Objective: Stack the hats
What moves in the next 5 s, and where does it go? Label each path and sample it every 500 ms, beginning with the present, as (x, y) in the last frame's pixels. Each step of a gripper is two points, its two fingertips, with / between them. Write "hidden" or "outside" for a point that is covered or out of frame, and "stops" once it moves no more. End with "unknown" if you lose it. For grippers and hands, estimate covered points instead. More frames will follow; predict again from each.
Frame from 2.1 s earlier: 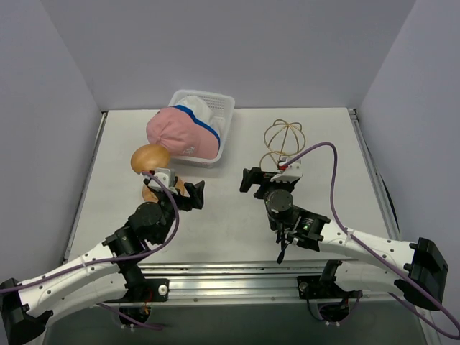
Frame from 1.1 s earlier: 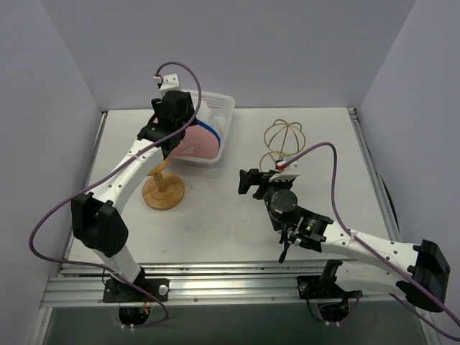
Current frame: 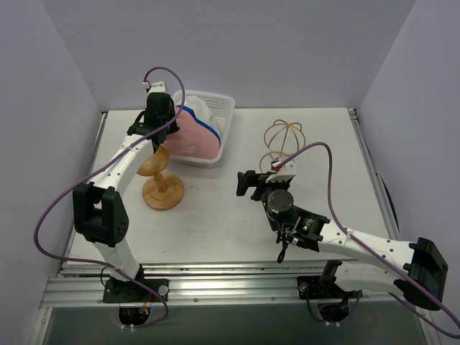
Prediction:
pink baseball cap: (183, 134) (183, 131) (179, 125) (177, 120) (171, 123) (167, 129) (191, 140) (186, 146) (184, 147) (171, 146) (149, 150)
robot's left gripper: (166, 124)/(173, 123) (172, 113)/(172, 113) (174, 106)/(174, 106) (168, 99)/(168, 99) (160, 104)/(160, 104) (154, 106)/(154, 106) (178, 119)/(178, 119) (177, 125)/(177, 125) (175, 122)/(175, 122) (149, 131)/(149, 131) (119, 139)/(119, 139)
robot's right gripper: (240, 173)/(265, 172) (240, 173)/(265, 172) (240, 173)/(266, 172) (240, 174)/(265, 172) (231, 177)/(255, 172) (224, 182)/(247, 173) (205, 176)/(224, 165) (200, 178)/(219, 166) (203, 175)/(215, 167) (194, 171)/(194, 171) (170, 172)/(170, 172)

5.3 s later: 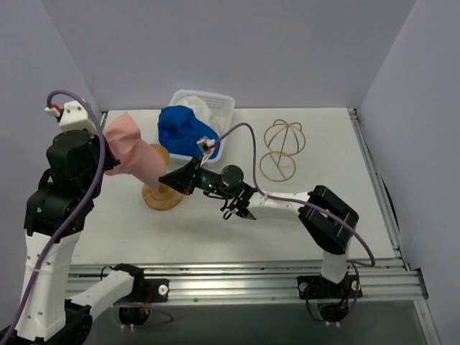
pink baseball cap: (134, 153) (156, 162) (163, 159) (162, 162) (165, 160) (167, 160) stops
robot's left gripper: (107, 144)/(107, 144) (137, 144)/(137, 144) (146, 137)/(147, 137) (156, 125)/(159, 125) (156, 127)/(164, 127) (157, 127)/(165, 127) (158, 129)/(167, 129) (158, 129)/(167, 129) (158, 136)/(166, 136) (139, 143)/(149, 142) (139, 165)/(150, 163)
robot's right gripper: (160, 178)/(160, 178) (177, 178)/(177, 178) (187, 174)/(188, 175) (190, 171)/(192, 172) (193, 157)/(194, 157) (197, 155)/(197, 155) (198, 156)/(198, 156) stops

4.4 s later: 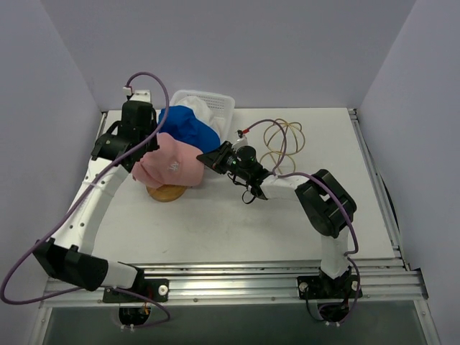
pink baseball cap: (168, 162) (169, 162) (169, 162) (170, 162) (170, 162) (170, 162) (168, 162) (166, 164) (162, 164) (160, 165) (159, 167)
robot's left gripper: (142, 141)/(151, 140) (137, 166)/(148, 163) (142, 161)/(151, 157) (139, 160)/(149, 157) (138, 158)/(147, 154) (145, 153)/(145, 153) (152, 148)/(152, 148) (145, 128)/(152, 126) (126, 133)/(136, 130) (127, 136)/(137, 132) (143, 138)/(153, 136)
robot's right gripper: (199, 158)/(199, 158) (199, 158)/(200, 159) (200, 159)/(200, 159) (200, 159)/(200, 160) (200, 159)/(201, 160) (205, 164)/(207, 165) (215, 164)/(219, 166) (190, 131)/(195, 131) (172, 140)/(177, 139) (168, 152)/(173, 150) (186, 141)/(193, 139)

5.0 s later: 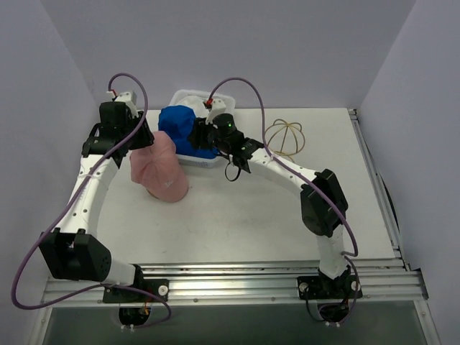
blue baseball cap: (188, 132) (187, 132) (187, 131) (186, 131) (192, 114) (202, 126) (234, 198) (243, 214) stops
robot's left gripper: (143, 139)/(153, 137) (141, 136)/(151, 134) (136, 136)/(151, 132) (123, 127)/(141, 122) (125, 130)/(144, 125) (144, 135)/(161, 133) (158, 154)/(172, 154) (173, 163)/(191, 164) (177, 170)/(194, 170) (165, 170)/(181, 169) (164, 171)/(181, 170)
robot's right gripper: (187, 138)/(195, 136) (192, 136)/(203, 133) (192, 131)/(196, 129) (196, 124)/(196, 124) (200, 97)/(200, 97) (217, 112)/(217, 112) (243, 186)/(243, 186) (256, 203)/(262, 202) (238, 203)/(245, 202) (232, 207)/(239, 205) (233, 202)/(233, 202)

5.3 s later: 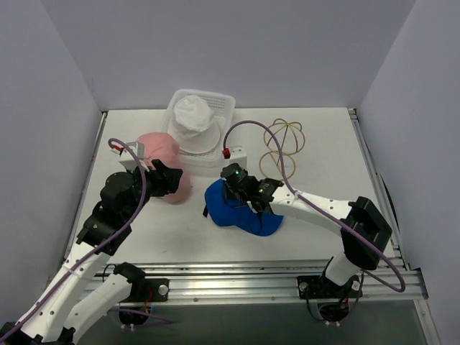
blue baseball cap: (241, 208) (243, 206) (239, 196) (236, 186) (228, 185) (224, 184) (222, 184) (207, 183) (188, 181) (177, 178) (168, 171)
robot's left gripper: (165, 171)/(182, 170) (166, 172)/(184, 170) (167, 176)/(184, 174) (167, 173)/(183, 170) (179, 173)/(192, 171) (185, 175)/(198, 172) (193, 174)/(200, 172) (184, 161)/(184, 161) (164, 152)/(164, 152) (154, 148)/(154, 148) (144, 140)/(144, 140)
robot's right gripper: (228, 188)/(229, 187) (230, 188)/(231, 188) (231, 173)/(232, 173) (234, 164)/(235, 163) (233, 165)/(234, 164) (232, 163)/(233, 163) (227, 164)/(228, 163) (219, 165)/(220, 164) (203, 169)/(204, 169) (186, 167)/(187, 167) (173, 159)/(174, 158)

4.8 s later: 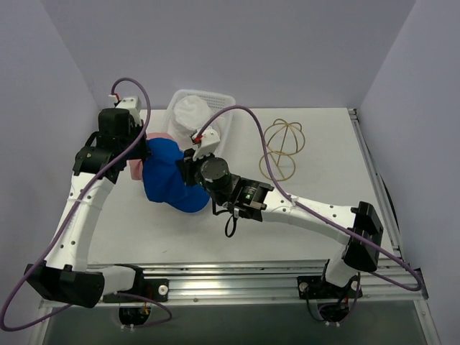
blue baseball cap: (173, 176) (162, 166) (160, 165) stops
robot's left gripper: (147, 146)/(147, 146) (140, 137)/(140, 137) (135, 135)/(135, 135) (136, 133)/(136, 133) (134, 135)/(134, 135) (134, 135)/(134, 135) (131, 136)/(131, 136) stops
robot's right gripper: (178, 162)/(179, 161) (166, 159)/(167, 158) (162, 156)/(163, 156) (160, 154)/(161, 154) (154, 153)/(156, 152) (164, 168)/(171, 165) (196, 168)/(207, 168) (195, 170)/(205, 171) (191, 166)/(200, 167) (192, 173)/(197, 174) (191, 177)/(196, 177)

